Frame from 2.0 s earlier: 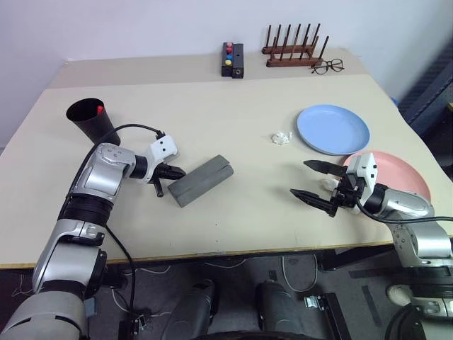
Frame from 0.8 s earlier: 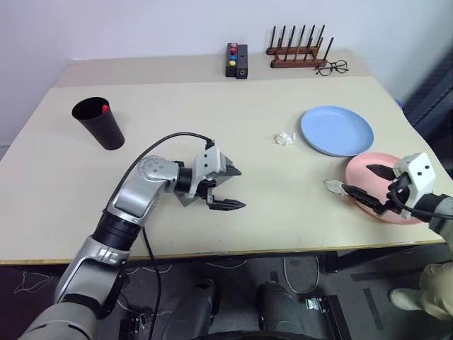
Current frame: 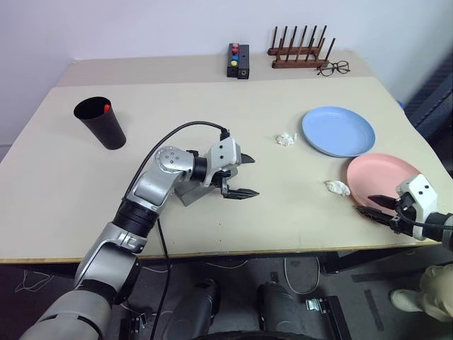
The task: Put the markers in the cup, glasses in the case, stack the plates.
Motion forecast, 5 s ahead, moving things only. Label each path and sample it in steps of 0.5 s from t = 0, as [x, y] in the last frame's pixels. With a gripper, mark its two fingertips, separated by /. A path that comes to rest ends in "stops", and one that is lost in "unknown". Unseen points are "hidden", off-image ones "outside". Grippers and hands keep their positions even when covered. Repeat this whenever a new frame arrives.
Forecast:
pink plate: [391, 189] [398, 177] [386, 159] [361, 135] [343, 122] [337, 124] [337, 123] [336, 124] [336, 125] [335, 125] [330, 122]
blue plate: [339, 132] [335, 128] [333, 126] [331, 126] [329, 125] [329, 125] [331, 125] [334, 127] [334, 127] [333, 127] [328, 125]
oblong crumpled white tissue: [338, 188] [338, 188] [337, 187] [335, 187] [333, 186] [333, 186] [334, 186] [337, 187] [338, 158] [336, 126] [331, 132]
left gripper: [256, 161]/[260, 193] [256, 159]/[261, 192] [254, 160]/[260, 192] [252, 162]/[259, 193] [249, 162]/[257, 194] [248, 161]/[257, 193] [254, 163]/[261, 196] [252, 164]/[259, 196] [251, 158]/[260, 189] [249, 149]/[261, 179] [238, 144]/[253, 172]
right gripper: [367, 197]/[355, 208] [373, 184]/[365, 190] [362, 167]/[356, 171] [338, 146]/[333, 150] [324, 128]/[315, 139] [330, 111]/[310, 135] [348, 152]/[330, 175] [340, 174]/[325, 194] [335, 150]/[326, 160] [332, 118]/[328, 122] [326, 114]/[314, 122]

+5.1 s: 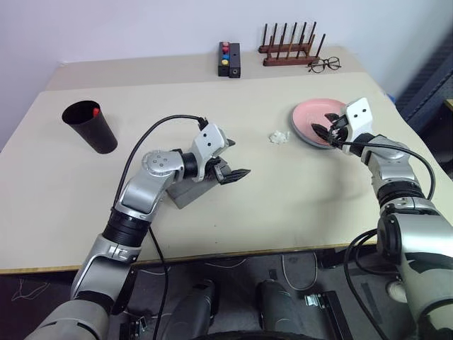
round crumpled white tissue: [280, 137] [280, 137] [280, 137] [280, 137] [280, 137] [280, 137] [284, 132] [323, 94] [317, 115] [315, 125] [319, 127]
left gripper: [236, 143]/[251, 171] [230, 142]/[246, 169] [224, 141]/[241, 167] [220, 141]/[239, 166] [220, 140]/[239, 166] [220, 140]/[239, 166] [220, 140]/[239, 165] [223, 142]/[241, 166] [206, 131]/[228, 153] [179, 153]/[201, 176] [149, 174]/[172, 199]
right gripper: [324, 115]/[311, 124] [306, 121]/[294, 131] [288, 127]/[277, 137] [278, 130]/[267, 140] [280, 129]/[269, 140] [281, 132]/[273, 140] [284, 131]/[280, 133] [325, 91]/[321, 95] [322, 98]/[304, 112] [330, 128]/[310, 151] [341, 159]/[324, 184]

